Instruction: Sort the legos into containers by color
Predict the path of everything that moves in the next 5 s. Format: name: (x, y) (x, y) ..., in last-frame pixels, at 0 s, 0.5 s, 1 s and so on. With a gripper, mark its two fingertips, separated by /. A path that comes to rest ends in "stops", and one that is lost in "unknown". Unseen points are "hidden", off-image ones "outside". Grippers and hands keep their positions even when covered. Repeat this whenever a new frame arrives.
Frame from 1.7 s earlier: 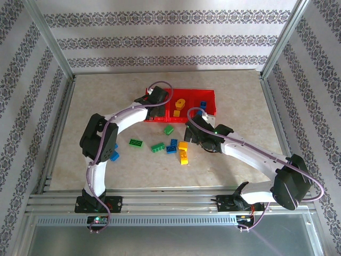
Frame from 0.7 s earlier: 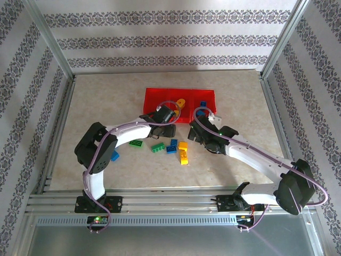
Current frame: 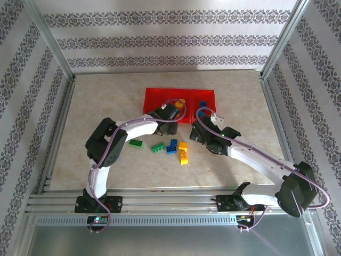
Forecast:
robot's left gripper: (163, 127)/(173, 129) (165, 128)/(170, 129) (160, 131)/(166, 131) (154, 117)/(159, 118) (151, 101)/(156, 101) (152, 103)/(157, 103) (150, 105)/(158, 105) (145, 105)/(155, 105) (128, 115)/(147, 113) (106, 128)/(125, 123) (103, 131)/(123, 126)
robot's right gripper: (197, 133)/(216, 140) (197, 133)/(216, 140) (197, 134)/(215, 140) (197, 134)/(215, 141) (196, 135)/(214, 141) (195, 135)/(214, 142) (194, 136)/(212, 142) (188, 137)/(207, 141) (172, 138)/(185, 139) (167, 139)/(176, 140) (169, 141)/(178, 142)

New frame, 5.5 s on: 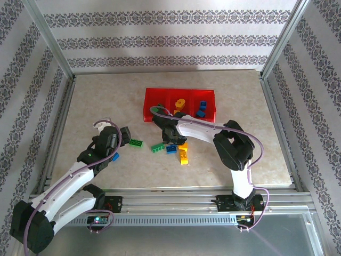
small blue brick: (174, 142) (173, 142) (172, 142) (172, 141) (172, 141) (172, 141) (176, 135) (186, 120) (201, 106) (199, 104) (196, 107)
robot's right gripper: (169, 141)/(178, 142) (168, 141)/(177, 142) (167, 139)/(175, 139) (167, 138)/(177, 138) (167, 137)/(177, 137) (169, 139)/(177, 139) (170, 139)/(175, 139) (185, 115)/(191, 116) (200, 104)/(205, 105) (196, 100)/(203, 101) (196, 100)/(205, 102)

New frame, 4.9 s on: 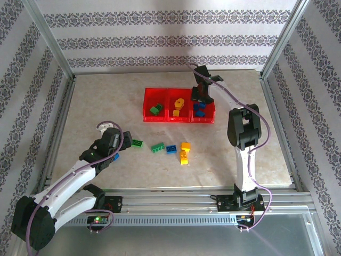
long blue brick: (171, 149) (171, 149) (171, 149) (171, 149) (171, 149) (172, 146) (173, 143) (173, 143) (178, 135) (184, 127) (189, 119)
robot's right gripper: (195, 99)/(204, 101) (195, 107)/(204, 108) (176, 134)/(186, 133) (171, 151)/(185, 144) (172, 152)/(187, 143) (170, 147)/(184, 138) (167, 139)/(178, 135) (167, 142)/(177, 139) (167, 146)/(176, 144) (170, 146)/(175, 144) (185, 119)/(190, 118)

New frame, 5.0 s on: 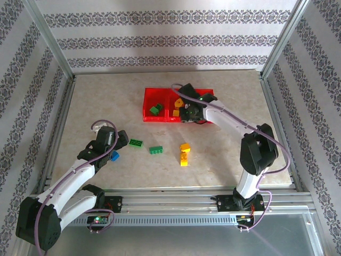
long blue brick: (189, 119) (200, 106) (200, 108) (201, 106) stops
small yellow brick: (185, 147) (185, 147) (185, 147) (185, 147) (185, 147) (185, 147) (185, 147) (185, 147) (185, 147) (183, 143) (180, 130)
robot's right gripper: (185, 118)/(190, 118) (200, 102)/(204, 103) (198, 104)/(206, 104) (201, 104)/(210, 104) (190, 122)/(208, 122) (179, 140)/(198, 139) (178, 148)/(192, 147) (179, 149)/(191, 148) (180, 149)/(189, 149) (179, 146)/(186, 145) (175, 122)/(182, 121)

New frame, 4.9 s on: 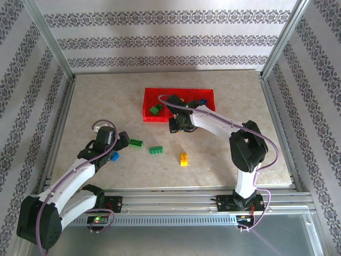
small yellow brick: (180, 130) hidden (183, 111) (183, 112) (183, 113) hidden hidden hidden hidden hidden hidden
long hollow green brick: (136, 143) (136, 143) (136, 143) (136, 143) (136, 143) (136, 143) (136, 143) (136, 143) (135, 147) (135, 151) (134, 151)
robot's left gripper: (106, 143)/(124, 137) (106, 143)/(124, 137) (106, 143)/(124, 136) (106, 143)/(124, 136) (106, 139)/(124, 133) (113, 141)/(132, 137) (119, 140)/(137, 137) (122, 140)/(138, 139) (124, 144)/(138, 143) (126, 150)/(137, 149) (131, 148)/(136, 148)
robot's right gripper: (175, 129)/(182, 129) (178, 108)/(184, 107) (178, 108)/(184, 107) (176, 110)/(186, 107) (174, 108)/(187, 105) (177, 112)/(196, 110) (183, 114)/(202, 114) (184, 116)/(204, 116) stops

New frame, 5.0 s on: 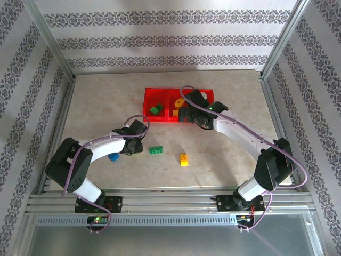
long hollow green brick: (134, 151) hidden hidden hidden hidden hidden hidden hidden (152, 102) stops
robot's left gripper: (131, 148)/(136, 148) (136, 135)/(141, 135) (149, 110)/(155, 110) (151, 103)/(156, 103) (150, 102)/(157, 103) (149, 103)/(157, 103) (141, 101)/(155, 100) (136, 112)/(154, 115) (137, 132)/(153, 140) (146, 141)/(158, 151) (149, 142)/(160, 151)
robot's right gripper: (184, 115)/(204, 117) (186, 118)/(206, 120) (189, 119)/(208, 122) (191, 120)/(211, 124) (192, 122)/(212, 126) (192, 122)/(212, 126) stops

